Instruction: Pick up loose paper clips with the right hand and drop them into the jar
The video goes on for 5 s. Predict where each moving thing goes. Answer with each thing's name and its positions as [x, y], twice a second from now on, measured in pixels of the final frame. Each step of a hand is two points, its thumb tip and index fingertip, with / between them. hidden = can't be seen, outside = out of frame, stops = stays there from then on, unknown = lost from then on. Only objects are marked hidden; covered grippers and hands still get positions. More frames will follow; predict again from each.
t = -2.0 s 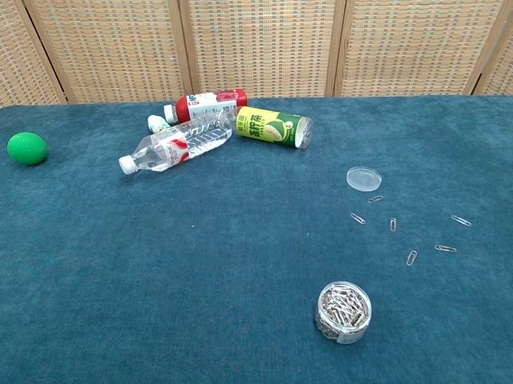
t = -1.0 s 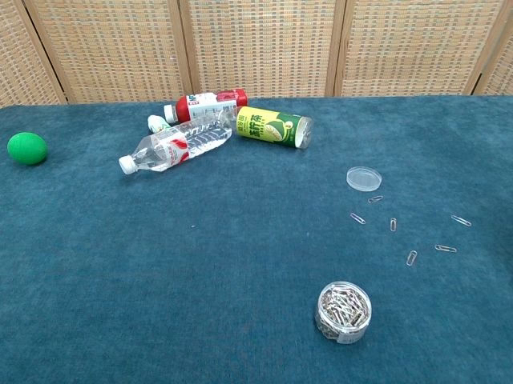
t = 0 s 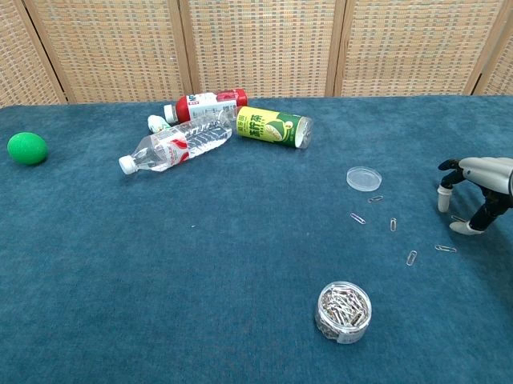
silver paper clip: [461, 220] [461, 220] [460, 220] [459, 221] [453, 217] [420, 210] [365, 257] [344, 289] [346, 304] stops
right robot hand: [450, 226]/[443, 210] [460, 226]/[455, 212] [463, 227]/[458, 215] [461, 227]/[458, 218] [452, 220]/[455, 216] [420, 214]/[422, 210] [366, 259]/[367, 255] [345, 291]/[344, 287] [355, 303]/[340, 289] [370, 271]/[351, 254] [418, 252]/[401, 238]

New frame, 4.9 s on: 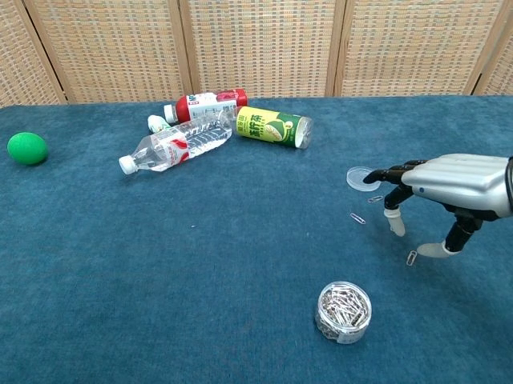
silver paper clip: [411, 258] [411, 258] [411, 258] [411, 258] [415, 261] [418, 261] [389, 245] [356, 265] [357, 298] [351, 302] [345, 305]
right robot hand: [418, 250]/[401, 235] [419, 260]/[402, 247] [417, 261]/[401, 249] [416, 263]/[403, 254] [417, 265]/[412, 258] [416, 264]/[417, 259] [387, 249]/[389, 244] [353, 270]/[356, 265] [354, 302]/[356, 297] [350, 305]/[350, 299] [350, 308]/[334, 296]

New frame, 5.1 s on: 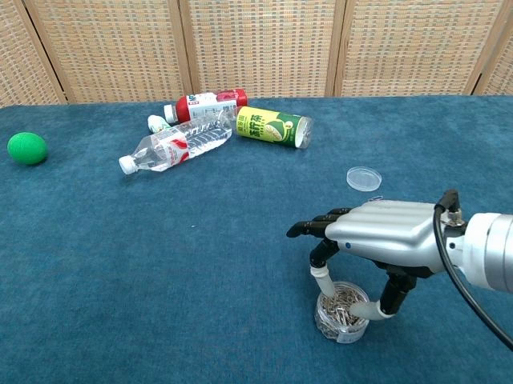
silver paper clip: hidden [446, 249] [446, 249] [446, 249] [446, 249] [445, 249] [444, 249] [445, 250] [438, 242] [406, 244] [367, 270]
right robot hand: [350, 309]/[331, 295] [366, 244]/[349, 230] [439, 230]/[427, 218] [449, 246]/[438, 233] [456, 250]/[448, 238] [453, 254]/[447, 244] [450, 254]/[445, 245] [446, 253]/[446, 248] [437, 245]/[438, 241] [405, 246]/[406, 242] [367, 271]/[367, 267]

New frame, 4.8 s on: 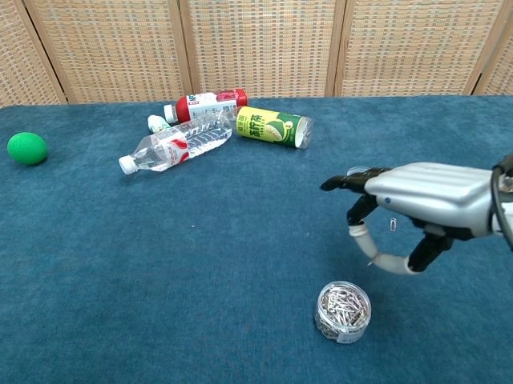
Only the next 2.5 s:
silver paper clip: [374, 259] [357, 286] [347, 303] [345, 306] stops
right robot hand: [374, 260]/[374, 256] [357, 288]/[357, 283] [348, 305]/[347, 300] [347, 305]/[343, 294] [403, 248]/[366, 193] outside

